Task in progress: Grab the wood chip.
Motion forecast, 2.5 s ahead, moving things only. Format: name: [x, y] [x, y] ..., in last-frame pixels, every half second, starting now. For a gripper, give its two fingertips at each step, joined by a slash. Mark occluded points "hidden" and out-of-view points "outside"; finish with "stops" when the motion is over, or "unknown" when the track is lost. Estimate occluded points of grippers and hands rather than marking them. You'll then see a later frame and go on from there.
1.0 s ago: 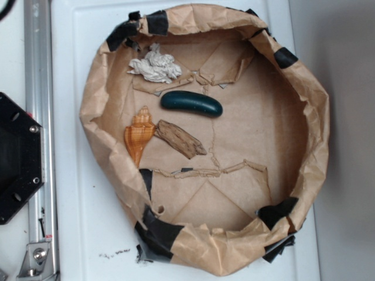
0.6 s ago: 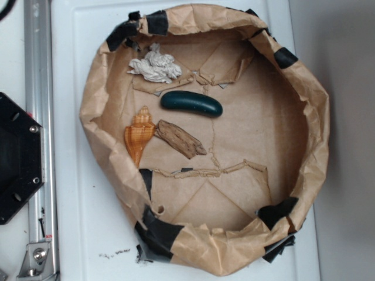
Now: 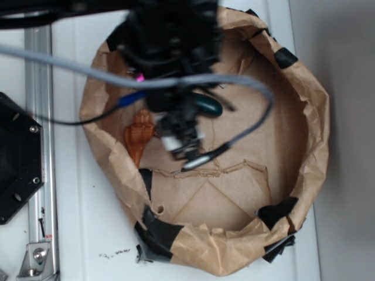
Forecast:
dark green toy cucumber: [192, 103] [195, 104] [212, 110] [226, 115] [229, 114] [230, 113]
orange conch shell: [139, 134] [138, 135] [130, 138] [125, 141] [136, 142] [140, 144]
robot's right gripper: [150, 69]/[179, 122] [196, 98]/[218, 144] [165, 114]/[177, 161] [145, 114]/[154, 161] [175, 106]/[185, 146] [180, 114]/[186, 140]

